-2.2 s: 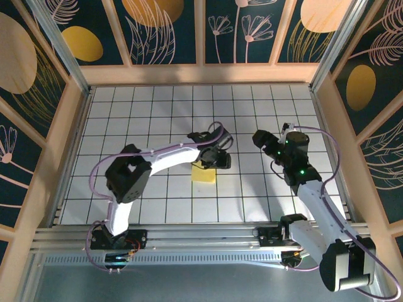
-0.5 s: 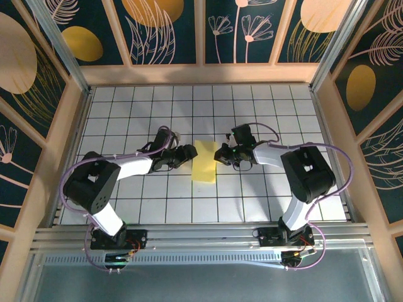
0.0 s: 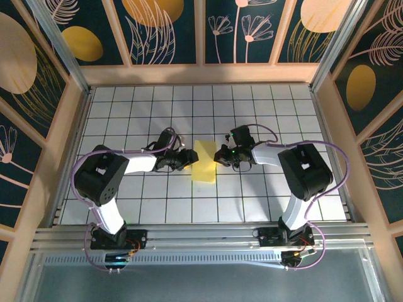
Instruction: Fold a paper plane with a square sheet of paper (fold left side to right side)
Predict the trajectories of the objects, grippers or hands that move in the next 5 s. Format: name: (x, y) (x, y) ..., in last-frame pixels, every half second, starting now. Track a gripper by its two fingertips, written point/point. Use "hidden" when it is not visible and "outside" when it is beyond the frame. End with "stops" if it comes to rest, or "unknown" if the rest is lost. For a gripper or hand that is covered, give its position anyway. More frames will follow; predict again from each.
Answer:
robot's left gripper: (192, 163)/(198, 160) (195, 162)/(195, 162) (196, 161)/(196, 161) (197, 161)/(197, 161) (197, 161)/(197, 161) (194, 162)/(198, 159) (189, 151)/(193, 149) (202, 157)/(204, 156) (203, 159)/(206, 158) (203, 156)/(207, 154) (205, 152)/(207, 151)
robot's right gripper: (214, 161)/(214, 161) (215, 157)/(218, 158) (209, 167)/(218, 163) (204, 187)/(212, 179) (198, 182)/(204, 175) (201, 180)/(201, 180) stops

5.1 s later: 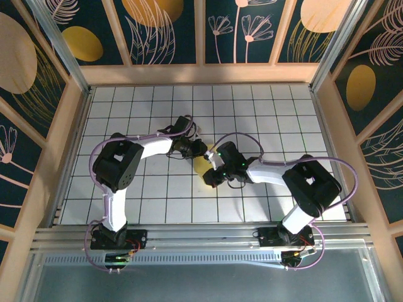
robot's right gripper: (204, 180)/(204, 180) (206, 177)/(206, 177) (211, 173)/(211, 172) stops

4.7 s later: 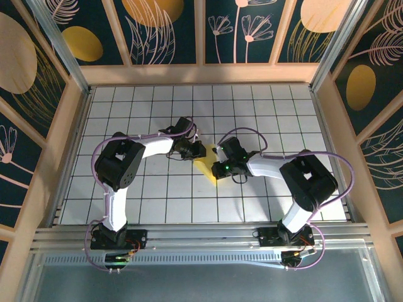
robot's left gripper: (202, 157)/(205, 156) (195, 142)/(200, 141) (192, 164)/(195, 163) (203, 166)/(205, 165) stops
robot's right gripper: (214, 172)/(214, 172) (214, 172)/(214, 172) (214, 172)/(214, 172) (213, 172)/(213, 172) (213, 172)/(213, 172) (213, 172)/(213, 172) (213, 172)/(213, 172) (213, 171)/(214, 171) (217, 165)/(221, 164) (210, 173)/(210, 173) (211, 178)/(211, 178)

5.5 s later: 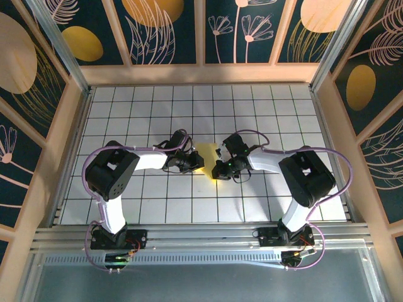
robot's left gripper: (202, 167)/(203, 166) (202, 167)/(203, 166) (202, 167)/(203, 166) (202, 167)/(203, 166) (202, 167)/(203, 166) (202, 167)/(203, 166) (201, 167)/(203, 166) (202, 158)/(204, 157) (207, 169)/(209, 168) stops

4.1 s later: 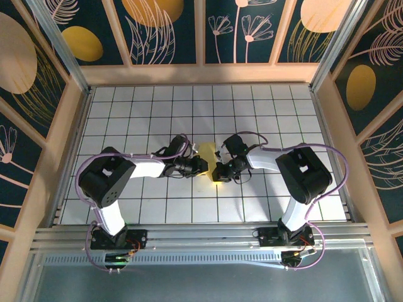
robot's left gripper: (207, 170)/(209, 170) (208, 171)/(209, 170) (206, 171)/(208, 170) (201, 166)/(203, 165) (193, 160)/(195, 159) (194, 155)/(196, 154) (201, 165)/(203, 165) stops
robot's right gripper: (214, 182)/(214, 182) (214, 182)/(214, 182) (214, 182)/(214, 182) (214, 182)/(214, 182) (214, 182)/(214, 182) (214, 182)/(214, 182) (214, 182)/(214, 182) (213, 182)/(214, 182) (212, 178)/(212, 178) (206, 177)/(206, 177) (207, 177)/(207, 177)

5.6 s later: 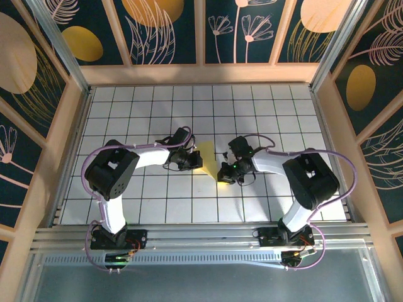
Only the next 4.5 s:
robot's left gripper: (200, 166)/(201, 166) (199, 164)/(203, 163) (183, 152)/(190, 149) (183, 158)/(190, 152) (186, 158)/(192, 153) (193, 155)/(198, 150) (196, 152)/(197, 152) (201, 151)/(201, 151) stops
robot's right gripper: (219, 182)/(219, 182) (223, 172)/(227, 173) (212, 162)/(219, 163) (209, 162)/(213, 162) (211, 160)/(211, 160) (212, 161)/(212, 161) (212, 160)/(218, 160) (211, 162)/(220, 160) (212, 174)/(220, 170) (215, 172)/(221, 169)

